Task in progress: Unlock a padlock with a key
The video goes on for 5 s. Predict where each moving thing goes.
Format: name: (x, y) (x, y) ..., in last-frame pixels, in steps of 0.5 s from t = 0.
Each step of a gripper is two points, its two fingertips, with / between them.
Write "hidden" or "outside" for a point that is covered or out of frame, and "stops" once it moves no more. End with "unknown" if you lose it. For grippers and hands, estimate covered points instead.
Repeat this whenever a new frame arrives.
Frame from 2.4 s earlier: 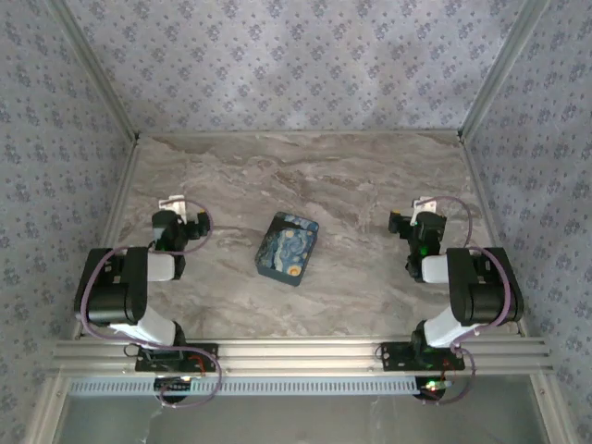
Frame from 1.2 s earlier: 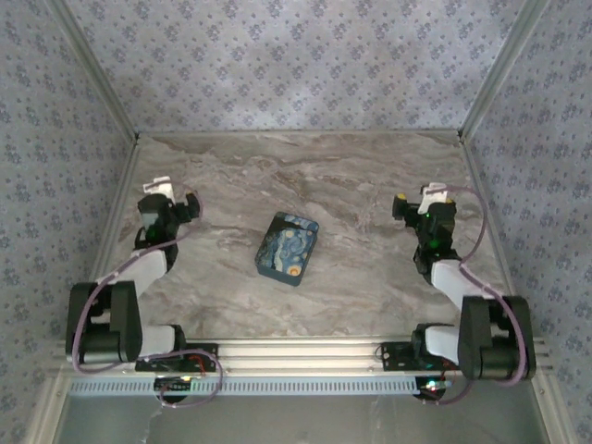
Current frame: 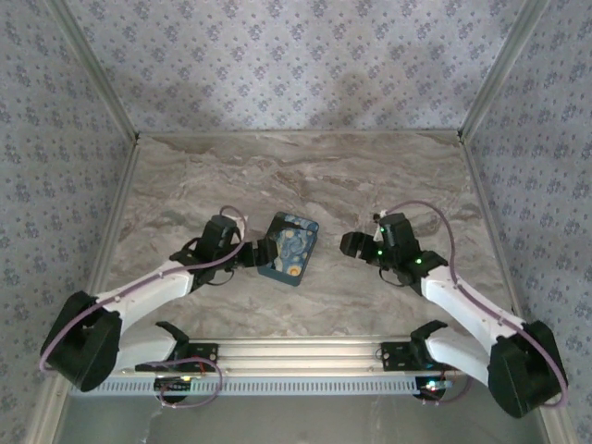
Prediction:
blue Starry Night tin box: (287, 248) (291, 248) (295, 249) (293, 248) (291, 248) (290, 245) (290, 234) (290, 223) stops
small blue padlock: hidden hidden hidden hidden (274, 265) (278, 265) (285, 256) (291, 247) stops
robot's left gripper: (256, 252)/(277, 249) (280, 267)/(300, 267) (267, 258)/(288, 257) (242, 221)/(265, 213) (274, 212)/(290, 207) (258, 229)/(274, 223) (254, 229)/(270, 222) (261, 219)/(277, 212) (256, 215)/(275, 207) (253, 232)/(272, 226) (247, 249)/(265, 242)
robot's right gripper: (343, 240)/(364, 246) (311, 226)/(330, 231) (287, 214)/(308, 217) (316, 242)/(338, 247) (306, 255)/(325, 262) (304, 232)/(320, 238) (300, 209)/(313, 215) (304, 200)/(319, 206) (309, 203)/(327, 209) (337, 212)/(351, 215) (340, 216)/(350, 218)

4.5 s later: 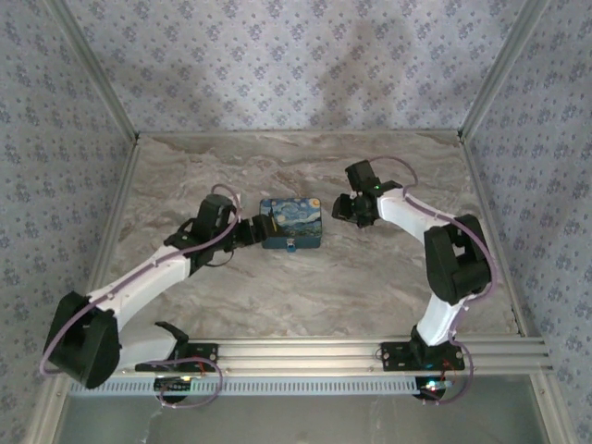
small metal key: (351, 228) (351, 228) (351, 228) (349, 228) (344, 224) (336, 213) (324, 207) (305, 212) (302, 212) (304, 213) (307, 215)
robot's left gripper: (253, 231)/(272, 225) (247, 249)/(266, 242) (246, 253)/(264, 245) (245, 255)/(263, 247) (245, 254)/(263, 246) (245, 251)/(264, 243) (277, 212)/(290, 210) (306, 210)/(312, 217) (308, 213)/(310, 215) stops
robot's right gripper: (337, 212)/(351, 215) (340, 216)/(350, 218) (340, 217)/(350, 219) (344, 219)/(348, 219) (338, 221)/(339, 221) (341, 205)/(342, 205) (324, 197)/(325, 198) (305, 205)/(305, 205) stops

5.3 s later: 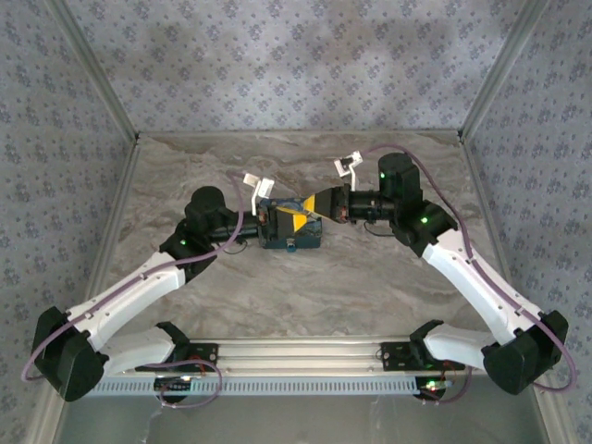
small metal key: (309, 216) (307, 221) (308, 226) (306, 225) (306, 224) (306, 223) (303, 232) (300, 243) (304, 255) (307, 260) (308, 261)
robot's left gripper: (304, 217)/(304, 217) (302, 223)/(302, 223) (303, 227)/(303, 227) (303, 229)/(303, 229) (298, 225)/(300, 228) (300, 225)/(301, 228) (301, 227)/(301, 227) (291, 248)/(291, 248) (301, 263)/(301, 263) stops
robot's right gripper: (305, 202)/(305, 202) (307, 204)/(312, 206) (300, 216)/(304, 216) (301, 219)/(301, 219) (305, 214)/(305, 214) (306, 211)/(306, 211) (312, 210)/(316, 210) (332, 230)/(344, 229) (312, 246)/(318, 240) (308, 257)/(310, 253) (310, 258)/(310, 257)

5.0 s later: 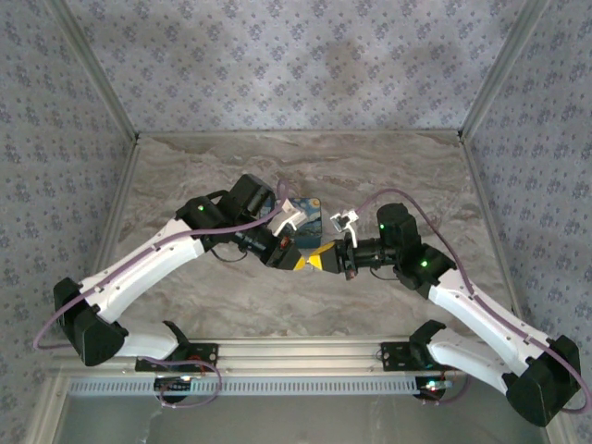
small metal key: (308, 261) (308, 246) (306, 217) (298, 211) (297, 211) (297, 212) (299, 220) (301, 227) stops
robot's left gripper: (302, 265)/(302, 265) (274, 231)/(288, 237) (275, 210)/(288, 210) (290, 205)/(295, 207) (292, 207)/(294, 207) (292, 205)/(292, 205) (298, 215)/(298, 215) (301, 219)/(301, 219) stops
robot's right gripper: (310, 258)/(310, 257) (311, 241)/(312, 241) (309, 211)/(310, 211) (302, 210)/(302, 210) (301, 209)/(301, 209) (300, 214)/(305, 211) (308, 223)/(313, 217) (304, 226)/(307, 221) stops

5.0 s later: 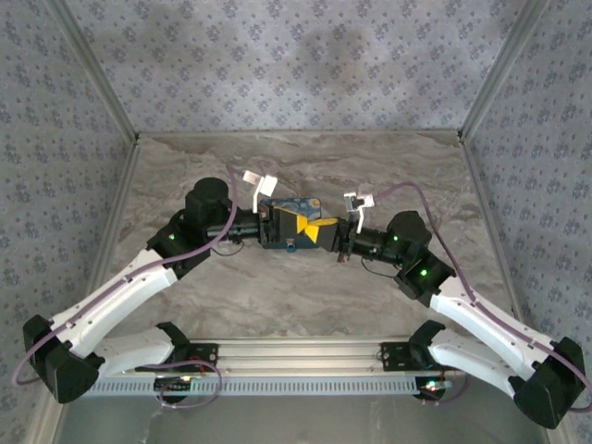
blue Starry Night tin box: (290, 223) (290, 223) (290, 223) (294, 225) (304, 231) (308, 234) (308, 234) (311, 231) (309, 226) stops
small blue padlock: (291, 247) (291, 247) (291, 247) (293, 249) (296, 255) (298, 257) (298, 257) hidden (300, 248) (302, 250) (304, 251)
small metal key: (302, 229) (320, 221) (332, 229) (342, 236) hidden hidden hidden hidden hidden hidden hidden
robot's left gripper: (299, 217)/(305, 219) (259, 219)/(279, 217) (244, 221)/(267, 212) (265, 201)/(284, 193) (290, 203)/(307, 197) (265, 208)/(289, 203) (269, 253)/(292, 255) (287, 249)/(310, 256) (299, 246)/(317, 254) (305, 251)/(319, 258) (306, 252)/(318, 258)
robot's right gripper: (308, 225)/(308, 225) (326, 222)/(326, 222) (337, 233)/(337, 233) (348, 233)/(348, 233) (349, 237)/(349, 237) (359, 230)/(359, 230) (357, 220)/(357, 220) (353, 220)/(353, 220) (349, 212)/(350, 212) (344, 216)/(344, 216) (343, 216)/(344, 216)

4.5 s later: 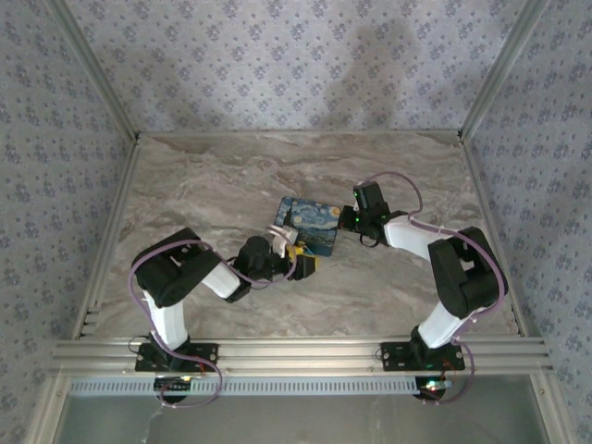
robot's left gripper: (305, 251)/(319, 258) (307, 253)/(319, 258) (307, 253)/(319, 257) (304, 254)/(311, 256) (305, 253)/(307, 254) (303, 252)/(308, 253) (309, 250)/(315, 251) (299, 250)/(303, 250) (300, 250)/(301, 250) (299, 251)/(300, 251) (298, 255)/(298, 254)
robot's right gripper: (344, 216)/(344, 216) (343, 216)/(344, 216) (341, 217)/(342, 217) (341, 217)/(341, 217) (340, 217)/(341, 217) (339, 216)/(340, 217) (336, 217)/(337, 217) (335, 217)/(336, 218) (335, 217)/(336, 217) (337, 217)/(337, 217) (334, 207)/(334, 207)

